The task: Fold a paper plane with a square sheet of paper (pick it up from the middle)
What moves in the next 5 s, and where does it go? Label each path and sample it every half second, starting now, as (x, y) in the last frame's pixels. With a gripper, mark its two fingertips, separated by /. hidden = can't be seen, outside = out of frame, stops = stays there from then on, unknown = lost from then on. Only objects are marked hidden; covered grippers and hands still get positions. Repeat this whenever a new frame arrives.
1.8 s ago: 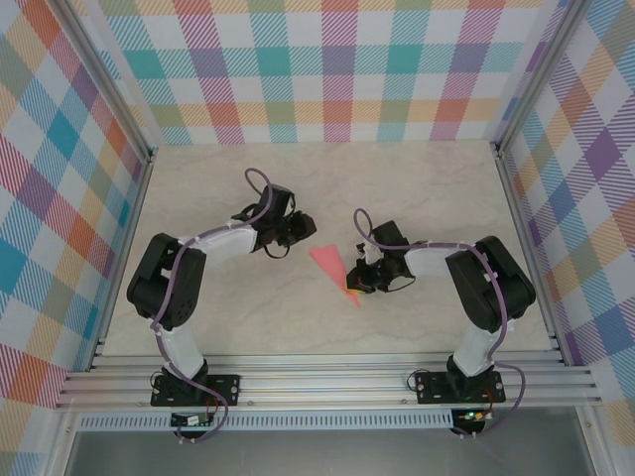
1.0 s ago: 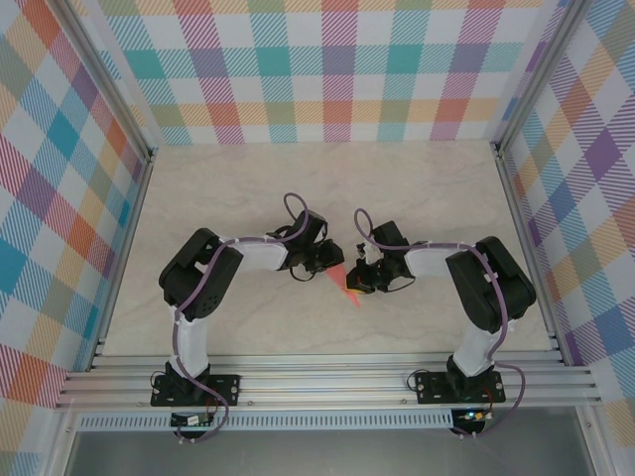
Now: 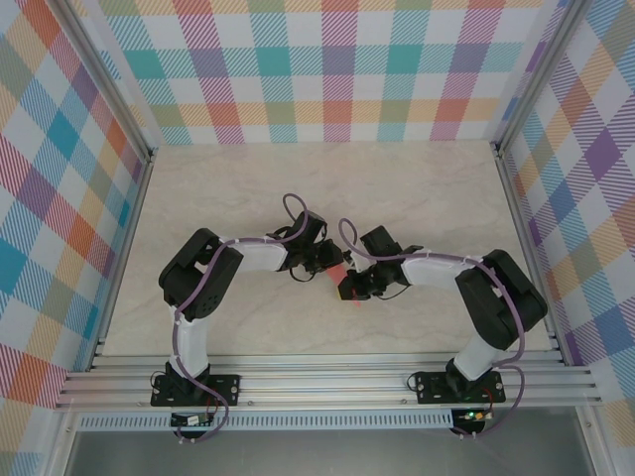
robot's left gripper: (337, 262)/(341, 260) (336, 262)/(340, 260) (336, 262)/(340, 260) (336, 261)/(340, 260) (335, 261)/(339, 260) (335, 262)/(339, 260) (335, 262)/(339, 260) (326, 253)/(341, 248) (314, 258)/(339, 251) (319, 269)/(344, 262) (318, 267)/(342, 258)
robot's right gripper: (339, 296)/(339, 296) (346, 298)/(346, 298) (357, 305)/(357, 305) (343, 279)/(344, 279) (347, 290)/(347, 290) (344, 281)/(345, 282) (338, 285)/(338, 286) (361, 259)/(369, 261) (364, 259)/(378, 265) (363, 263)/(385, 271) (362, 264)/(384, 272)

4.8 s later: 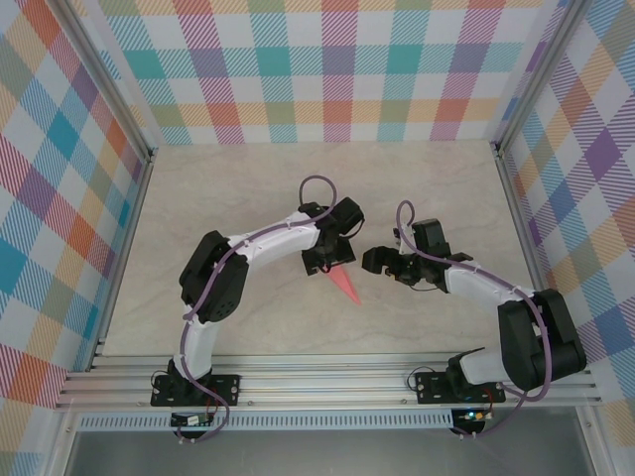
pink paper plane: (332, 268) (333, 268) (333, 269) (331, 270) (329, 271) (328, 271) (329, 270) (332, 268) (337, 256) (343, 245) (346, 241)
robot's left gripper: (317, 268)/(342, 260) (318, 268)/(341, 259) (315, 275)/(331, 269) (317, 269)/(319, 269) (310, 279)/(311, 279) (312, 276)/(312, 276) (311, 276)/(312, 276) (301, 266)/(309, 262) (266, 264)/(275, 258) stops
robot's right gripper: (363, 263)/(385, 271) (361, 267)/(383, 275) (355, 269)/(374, 277) (341, 268)/(357, 272) (333, 274)/(348, 275) (329, 279)/(342, 280) (330, 284)/(339, 283) (339, 279)/(339, 278) (348, 244)/(349, 244) (348, 255)/(354, 255) (344, 255)/(355, 255)

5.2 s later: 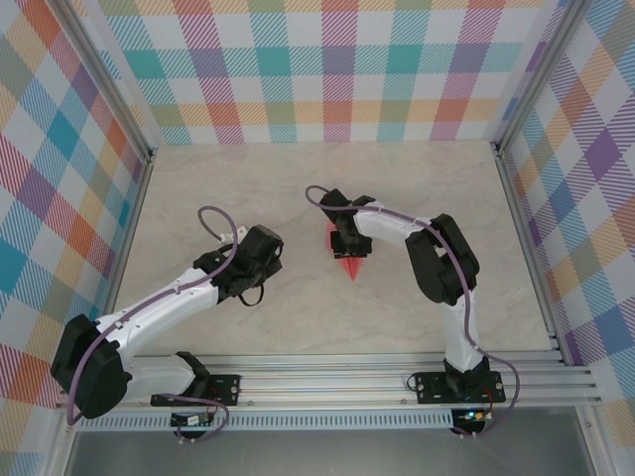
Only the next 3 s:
robot's left gripper: (260, 265)/(269, 259) (253, 260)/(263, 254) (253, 261)/(262, 254) (234, 258)/(262, 245) (181, 249)/(217, 237) (195, 246)/(230, 242) (195, 239)/(228, 235)
robot's right gripper: (344, 255)/(356, 254) (344, 255)/(358, 254) (341, 250)/(361, 249) (372, 205)/(407, 207) (431, 240)/(467, 245) (418, 237)/(450, 237) (418, 230)/(450, 230)

